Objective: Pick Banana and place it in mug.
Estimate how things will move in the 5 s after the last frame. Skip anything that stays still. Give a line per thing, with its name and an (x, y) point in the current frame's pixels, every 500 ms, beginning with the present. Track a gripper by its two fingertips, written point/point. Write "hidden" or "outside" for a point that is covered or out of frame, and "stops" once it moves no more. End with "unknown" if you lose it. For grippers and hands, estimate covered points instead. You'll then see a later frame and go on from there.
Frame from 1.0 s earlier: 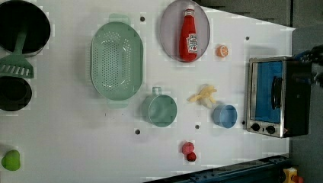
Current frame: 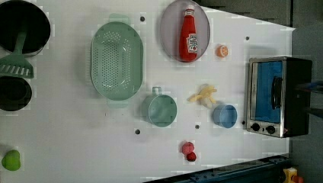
peeled yellow toy banana: (204, 96) (204, 96) (204, 96) (205, 98) (205, 100) (208, 96) (224, 102) (253, 108) (253, 106) (207, 119) (170, 122)
black two-finger gripper: (296, 87)/(303, 110) (227, 107)/(242, 122) (224, 94)/(238, 103) (213, 96)/(220, 102) (203, 97)/(205, 100) (206, 93)/(209, 96) (223, 98)/(226, 101) (252, 104)/(255, 106) (252, 102)/(255, 105) (207, 114)/(209, 117) (170, 117)/(174, 120)

